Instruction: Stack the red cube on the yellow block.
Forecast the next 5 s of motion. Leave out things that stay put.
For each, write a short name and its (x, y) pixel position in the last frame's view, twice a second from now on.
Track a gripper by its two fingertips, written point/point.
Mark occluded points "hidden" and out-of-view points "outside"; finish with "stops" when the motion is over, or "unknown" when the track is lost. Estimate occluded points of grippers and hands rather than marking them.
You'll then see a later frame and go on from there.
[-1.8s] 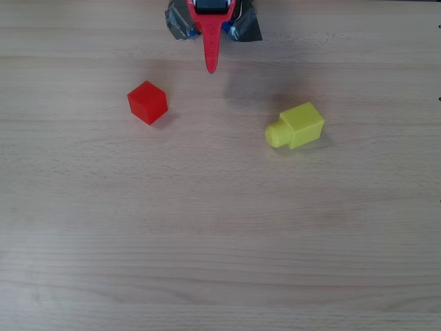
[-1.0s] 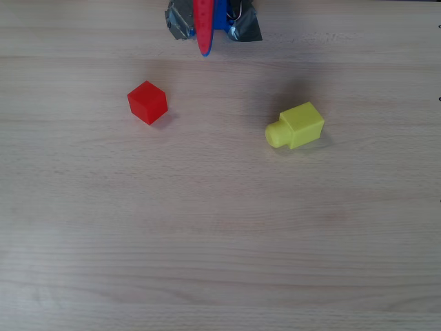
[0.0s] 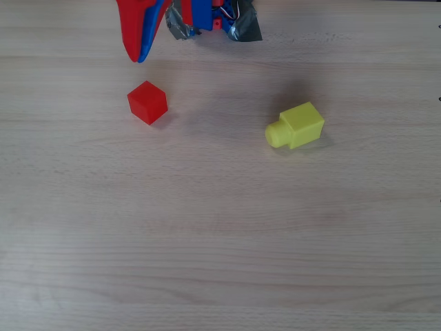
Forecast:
red cube: (147, 103) (147, 103) (147, 103) (147, 103) (147, 103) (148, 101) (150, 98) (151, 94) (213, 80) (275, 66) (285, 73)
red and blue gripper: (135, 61)/(140, 62) (150, 52)/(156, 50) (132, 72)/(155, 55) (127, 87)/(157, 62) (129, 98)/(159, 71) (132, 103)/(159, 77) (136, 103)/(158, 79) (139, 103)/(157, 82) (207, 89)/(213, 69) (274, 74)/(268, 57) (286, 81)/(277, 63)

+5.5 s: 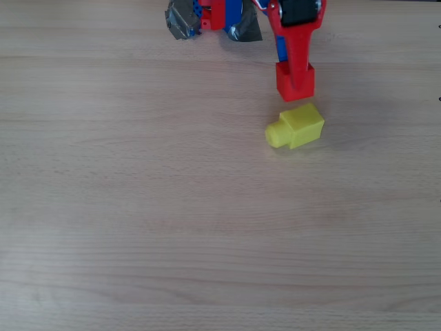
red cube: (295, 80) (300, 87) (305, 94) (309, 100) (308, 106) (302, 108) stops
red and blue gripper: (298, 89)/(286, 69) (303, 97)/(291, 76) (308, 105)/(296, 82) (311, 112)/(300, 88) (311, 118)/(299, 94) (311, 122)/(295, 96) (309, 115)/(293, 89) (300, 101)/(286, 79) (265, 62)/(258, 55) (235, 48)/(234, 51) (221, 70)/(222, 71)

